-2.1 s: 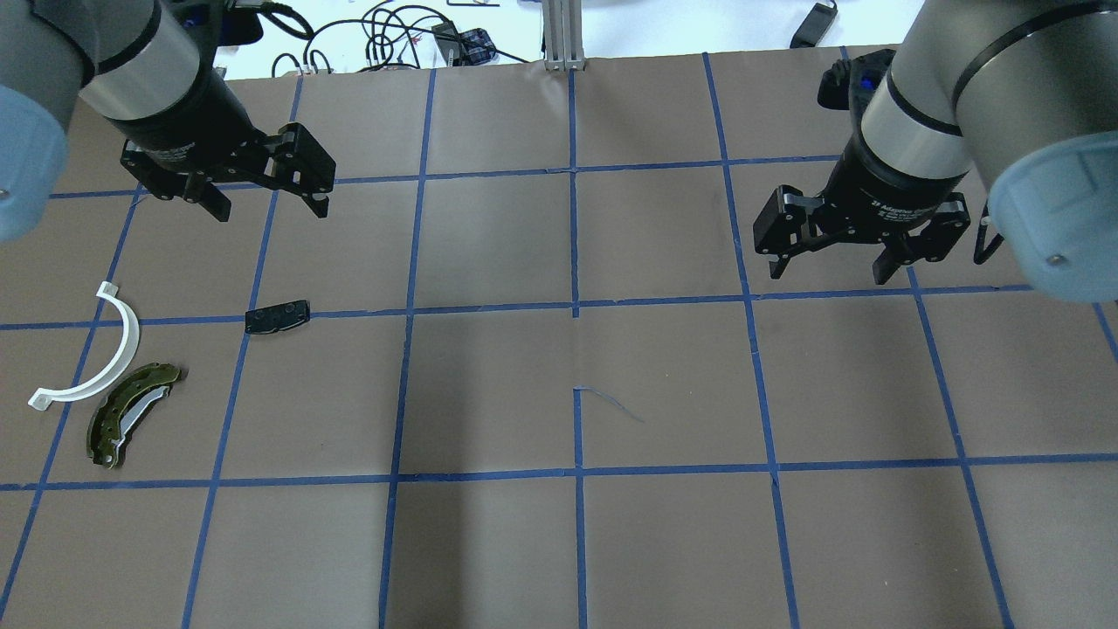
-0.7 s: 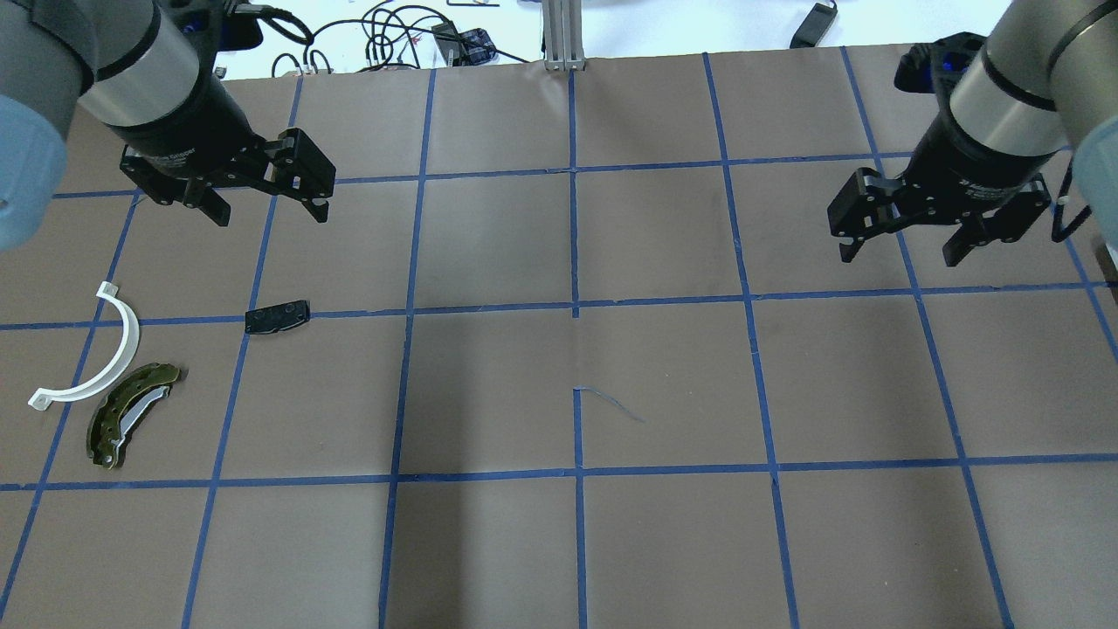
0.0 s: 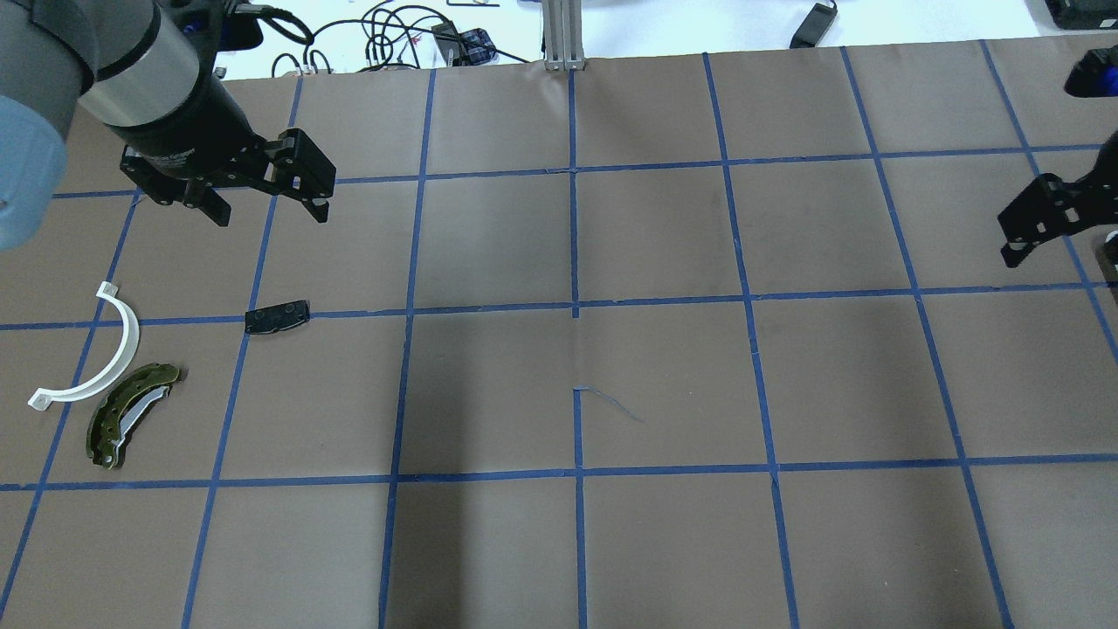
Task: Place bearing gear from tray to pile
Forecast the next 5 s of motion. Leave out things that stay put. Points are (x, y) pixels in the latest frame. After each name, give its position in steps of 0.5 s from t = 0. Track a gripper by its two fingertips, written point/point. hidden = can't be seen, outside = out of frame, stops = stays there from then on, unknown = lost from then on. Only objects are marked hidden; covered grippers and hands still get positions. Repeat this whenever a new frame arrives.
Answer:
robot's right gripper: (1012, 257)/(1110, 255) outside outside outside outside outside outside outside outside outside outside

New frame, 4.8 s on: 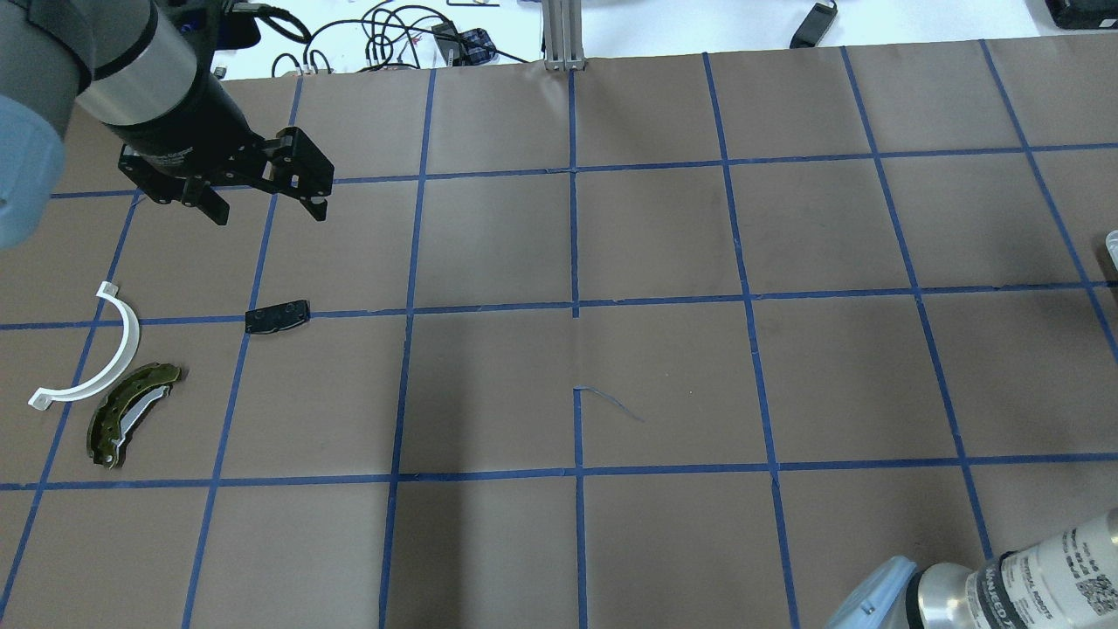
small black bearing gear: hidden hidden hidden hidden (664, 292) (625, 312) (574, 342) (529, 368) stops
robot's left gripper: (228, 222)/(319, 216) (228, 222)/(319, 216) (228, 222)/(319, 216) (228, 222)/(319, 217) (228, 222)/(318, 216) (228, 221)/(318, 216) (227, 222)/(318, 216) (227, 221)/(318, 216) (225, 221)/(316, 216) (224, 218)/(315, 212) (243, 253)/(330, 246)
robot's right gripper: outside outside (1072, 245)/(1092, 245) (898, 243)/(917, 245) (708, 273)/(726, 277) (596, 321)/(613, 325) (541, 354)/(557, 358) (522, 371)/(538, 375) (520, 371)/(536, 375) (511, 354)/(555, 365) (567, 315)/(614, 324)

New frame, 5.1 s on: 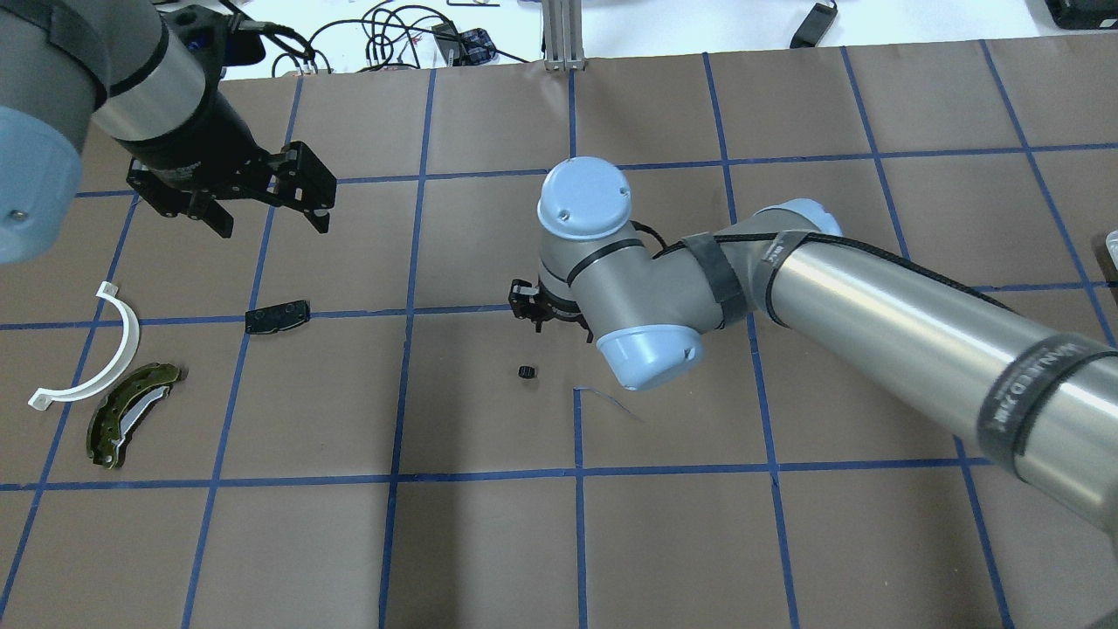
small black bearing gear: (526, 372) (526, 372) (526, 372) (526, 372) (526, 372) (526, 372) (526, 372) (526, 372) (524, 369) (493, 318) (407, 286)
robot's left gripper: (248, 260)/(333, 253) (284, 312)/(359, 304) (318, 366)/(388, 355) (402, 350)/(467, 346) (471, 364)/(533, 369) (490, 368)/(551, 370) (498, 367)/(553, 368) (523, 380)/(541, 380) (525, 379)/(542, 380) (496, 322)/(512, 322) (380, 278)/(396, 277)
robot's right gripper: (580, 310)/(628, 318) (719, 267)/(772, 269) (880, 252)/(932, 247) (989, 257)/(1040, 246) (1106, 248)/outside outside outside outside outside outside outside

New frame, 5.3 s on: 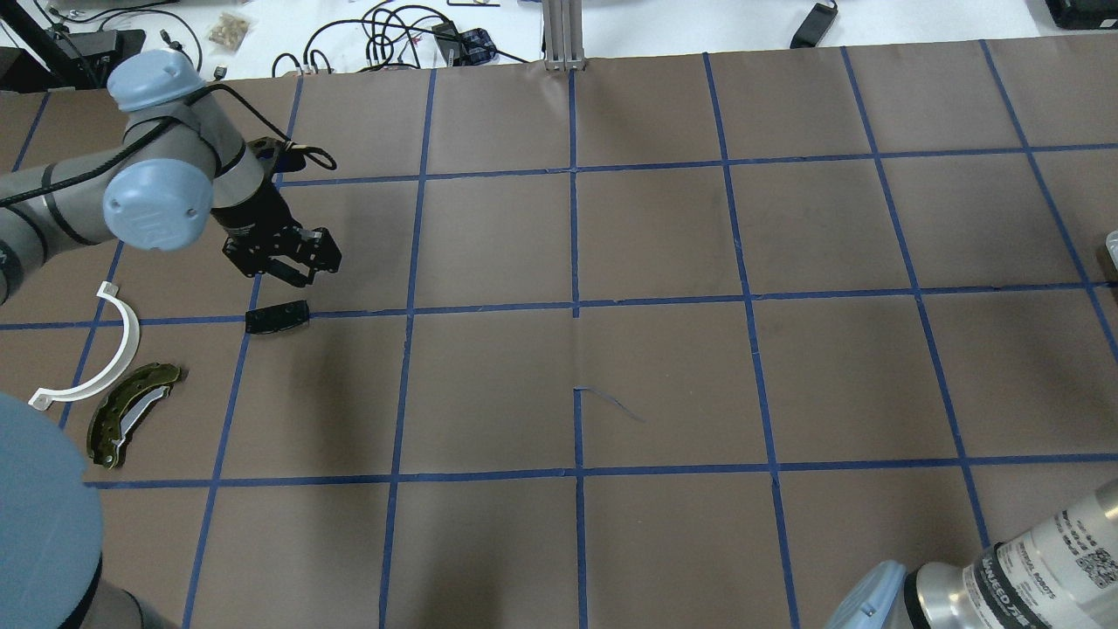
small black bearing gear: (300, 281) (268, 319) (238, 354) (240, 369) stops
small black bearing gear: hidden hidden (991, 224) (795, 245) (648, 270) (545, 324) (515, 351) (508, 362) stops
robot's left gripper: (298, 294)/(313, 293) (246, 356)/(261, 355) (235, 360)/(251, 361) (210, 349)/(264, 351) (226, 304)/(290, 302) (284, 233)/(358, 228) (275, 197)/(362, 193) (268, 226)/(357, 222) (276, 239)/(363, 237) (367, 280)/(445, 279) (447, 328)/(515, 324)
robot's right gripper: outside outside (975, 223)/(996, 225) (760, 245)/(779, 249) (607, 284)/(624, 289) (528, 326)/(544, 332) (508, 357)/(524, 362) (496, 339)/(554, 358) (562, 290)/(631, 306) (683, 243)/(759, 250) (771, 234)/(856, 236)

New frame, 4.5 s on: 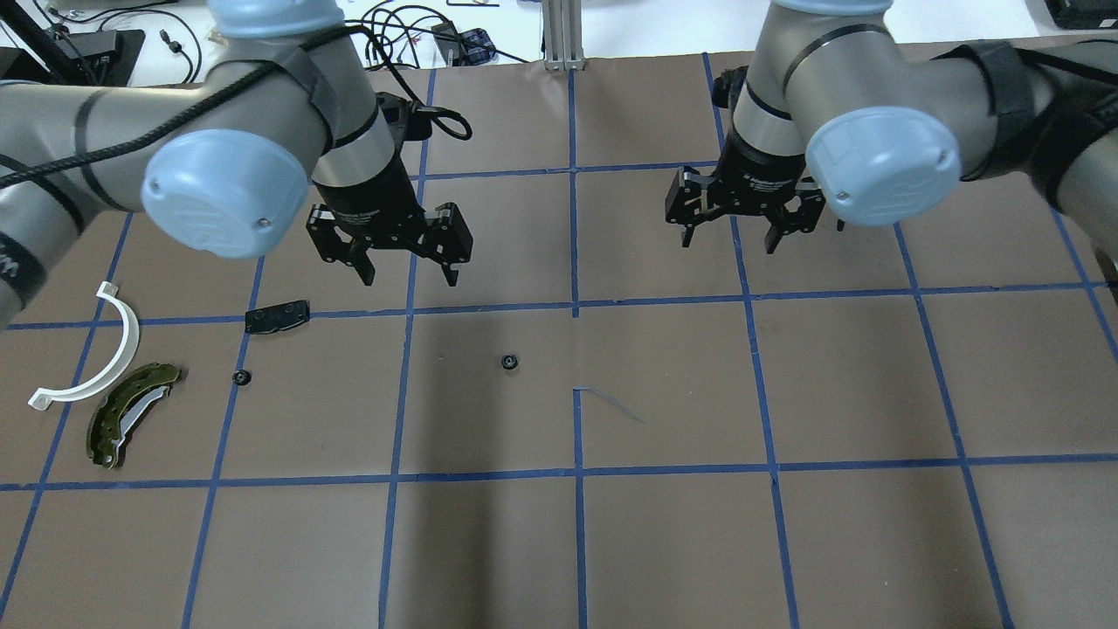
small black bearing gear: (508, 362) (508, 362) (508, 362) (508, 362) (503, 350) (498, 339) (460, 328) (326, 318) (256, 330) (226, 356) (222, 365)
robot's left gripper: (370, 282)/(447, 281) (449, 329)/(516, 325) (471, 358)/(534, 355) (477, 367)/(533, 365) (484, 367)/(531, 365) (500, 362)/(518, 361) (472, 323)/(488, 322) (327, 305)/(345, 306) (206, 343)/(223, 345) (208, 366)/(224, 367) (208, 367)/(224, 368)
robot's right gripper: (686, 243)/(763, 249) (772, 234)/(858, 236) (797, 235)/(889, 234) (801, 250)/(894, 249) (801, 244)/(896, 244) (807, 241)/(904, 241) (805, 244)/(903, 244) (799, 249)/(897, 249) (787, 258)/(882, 260) stops

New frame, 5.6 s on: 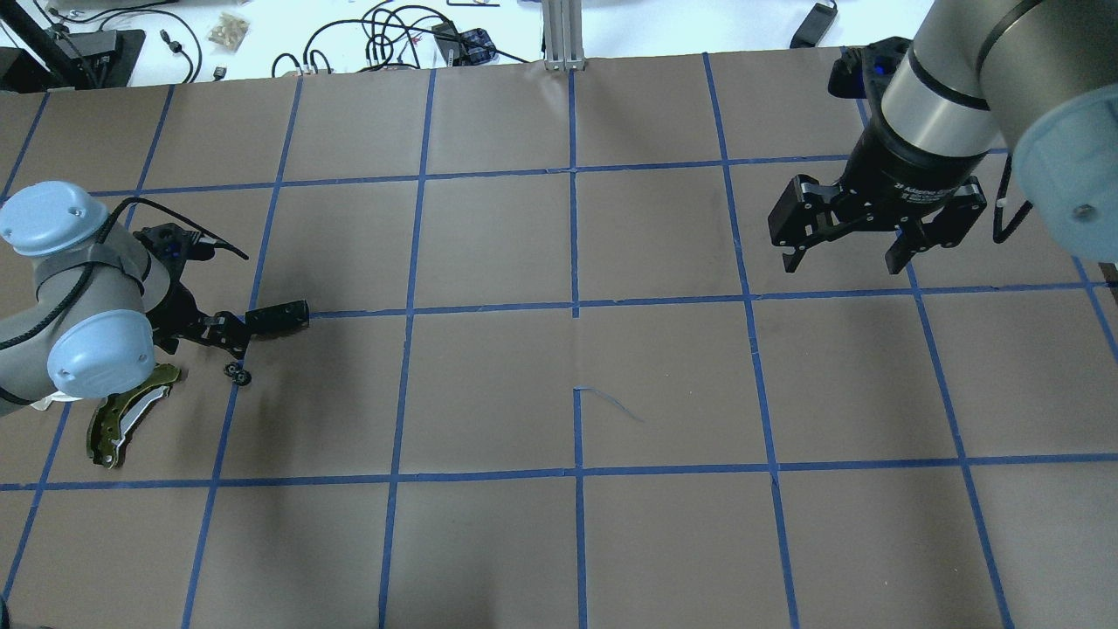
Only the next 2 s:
robot's left gripper: (176, 355)/(237, 359) (196, 300)/(263, 301) (250, 226)/(332, 221) (263, 224)/(358, 221) (278, 226)/(374, 226)

